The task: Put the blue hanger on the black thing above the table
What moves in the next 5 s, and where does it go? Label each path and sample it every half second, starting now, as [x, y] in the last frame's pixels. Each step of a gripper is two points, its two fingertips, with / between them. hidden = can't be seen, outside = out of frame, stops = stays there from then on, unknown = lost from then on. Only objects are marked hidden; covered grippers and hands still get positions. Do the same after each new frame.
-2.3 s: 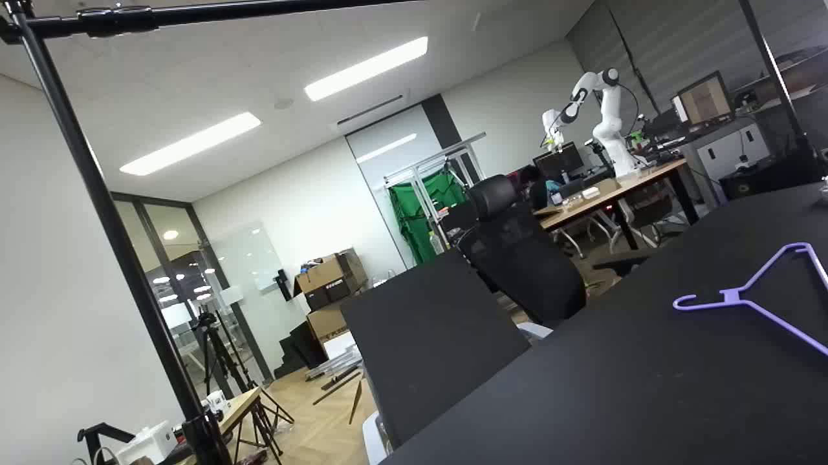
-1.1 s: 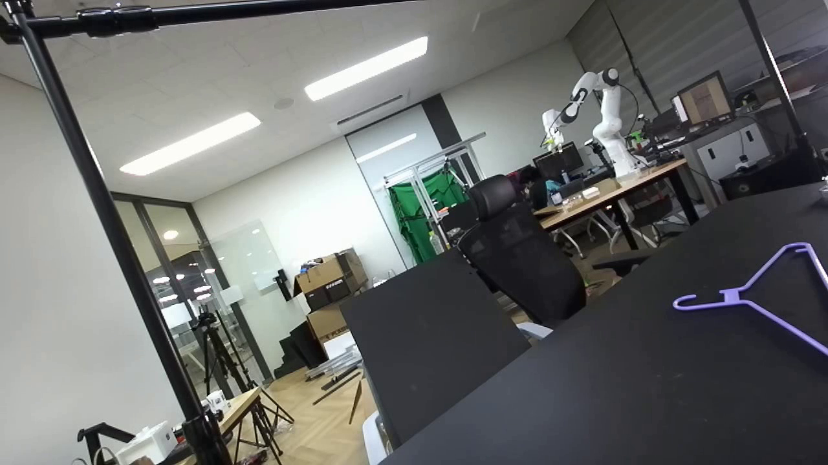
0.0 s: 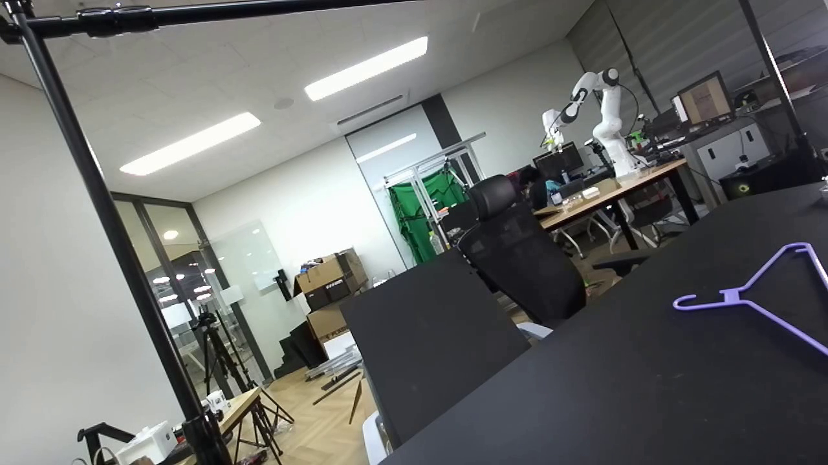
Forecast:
purple plastic hanger: [780, 301] [780, 301] [780, 301] [780, 301] [780, 301] [770, 301] [777, 300] [773, 300] [764, 301] [753, 302] [753, 302]
black two-finger gripper: outside outside outside [797, 235]/[827, 221] [713, 309]/[796, 296] [731, 328]/[766, 321] [724, 331]/[788, 319] [727, 333]/[784, 321] [734, 332]/[766, 325] [705, 307]/[714, 305] [645, 264]/[673, 259]

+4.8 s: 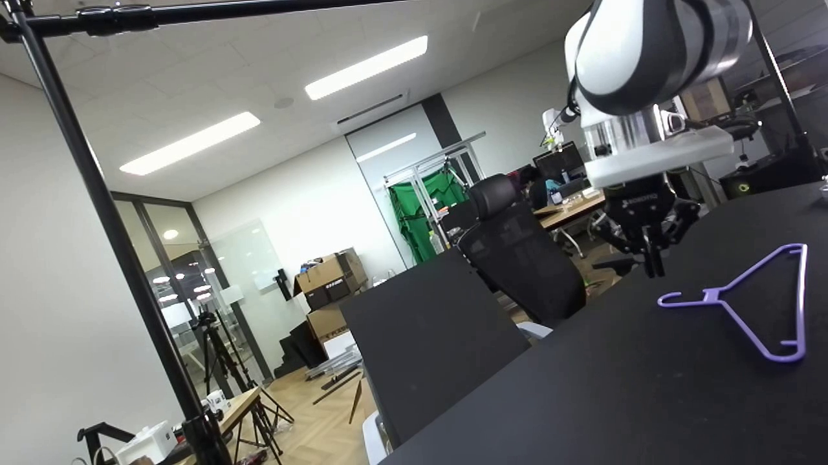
purple plastic hanger: [753, 302] [753, 302] [753, 302] [753, 302] [753, 302] [753, 302] [753, 302] [750, 303] [743, 303] [696, 274] [628, 197]
black two-finger gripper: [652, 278]/[662, 276] [665, 262]/[720, 251] [730, 284]/[824, 264] [740, 292]/[823, 276] [724, 297]/[809, 283] [708, 309]/[789, 296] [708, 322]/[777, 312] [721, 334]/[757, 328] [724, 330]/[737, 328] [676, 292]/[688, 291] [603, 203]/[617, 204]

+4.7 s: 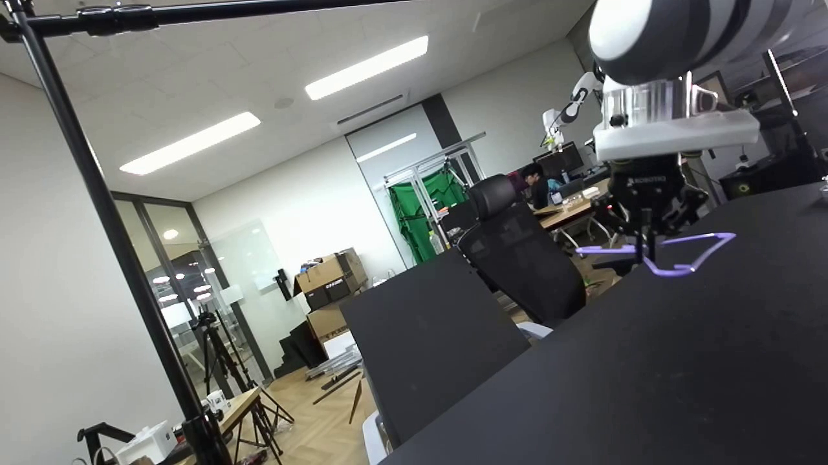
purple plastic hanger: [662, 252] [597, 149] [540, 54] [537, 17] [534, 0] [530, 0] [526, 0] [524, 0] [510, 0] stops
black two-finger gripper: [640, 265]/[653, 264] [571, 150]/[586, 151] [511, 50]/[528, 54] outside outside outside outside outside outside outside outside

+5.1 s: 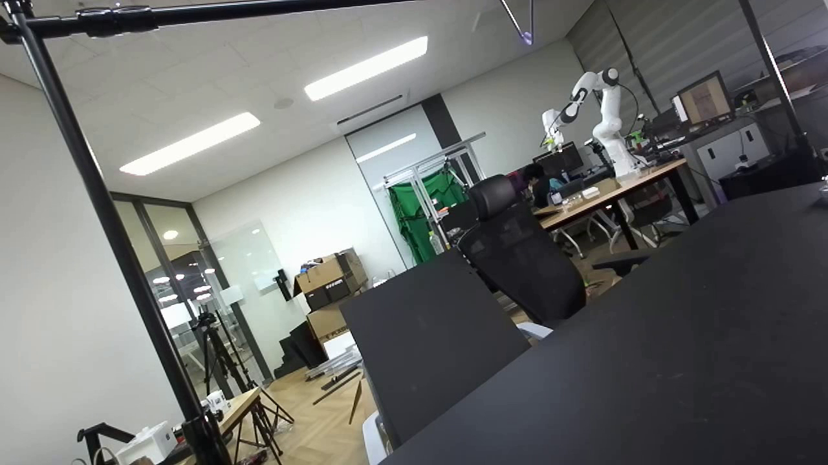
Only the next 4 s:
purple plastic hanger: [506, 0] [500, 0] [494, 0] [488, 0] [475, 0] [474, 2] [473, 8] [483, 22] [491, 25]

